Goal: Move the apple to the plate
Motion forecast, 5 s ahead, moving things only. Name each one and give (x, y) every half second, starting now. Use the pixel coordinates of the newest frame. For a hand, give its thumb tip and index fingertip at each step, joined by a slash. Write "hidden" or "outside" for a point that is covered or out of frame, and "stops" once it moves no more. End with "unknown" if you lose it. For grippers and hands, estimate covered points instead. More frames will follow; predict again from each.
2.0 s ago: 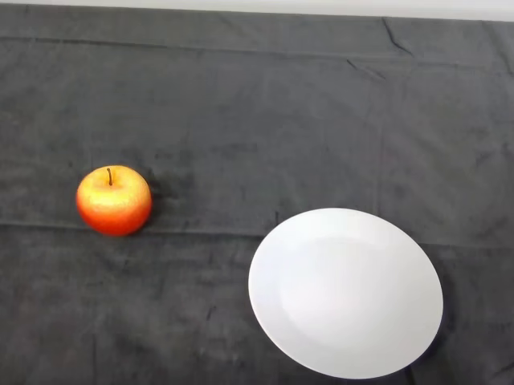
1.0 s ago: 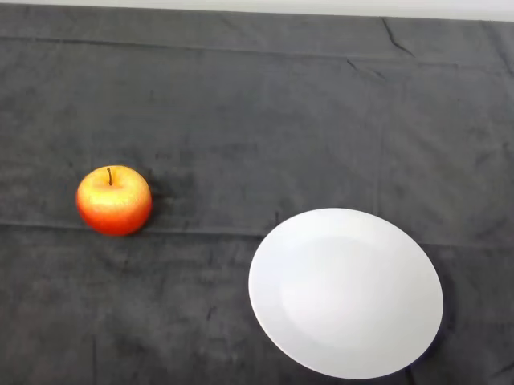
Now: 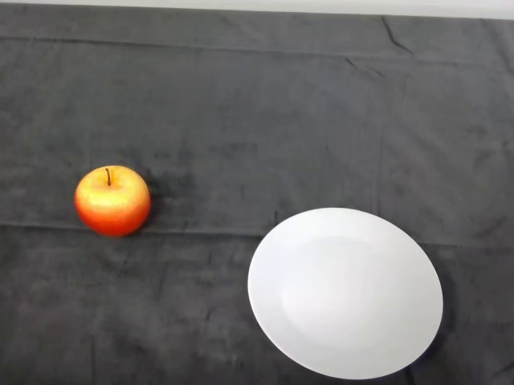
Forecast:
red and yellow apple: (114, 201) (114, 201) (114, 201) (114, 201) (114, 201) (114, 201) (114, 201) (125, 205) (126, 202) (149, 171) (246, 156)
black robot hand: outside outside (13, 232)/(0, 88) (56, 253)/(0, 95) (104, 243)/(43, 83) (116, 263)/(78, 101) (129, 282)/(110, 130) (137, 274)/(131, 152) (132, 245)/(137, 164) (153, 214)/(160, 133) (245, 201)/(261, 113)

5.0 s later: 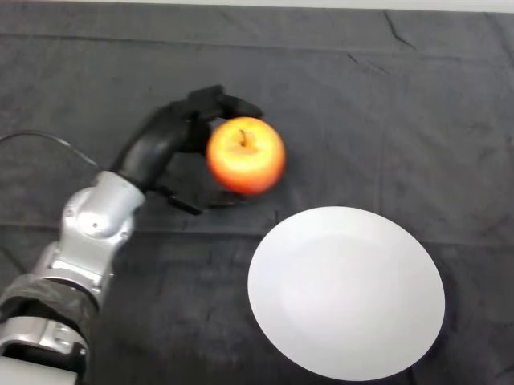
red and yellow apple: (246, 156) (328, 199) (358, 245) (370, 257) (349, 237) (369, 253) (348, 253) (353, 250) (362, 248) (360, 249) (357, 249)
black robot hand: (245, 201)/(261, 113) (314, 241)/(355, 160) (337, 283)/(390, 210) (344, 294)/(405, 214) (337, 282)/(397, 153) (265, 256)/(314, 114) (217, 232)/(249, 55) (154, 221)/(153, 43) (82, 198)/(33, 17) (16, 198)/(0, 20) outside

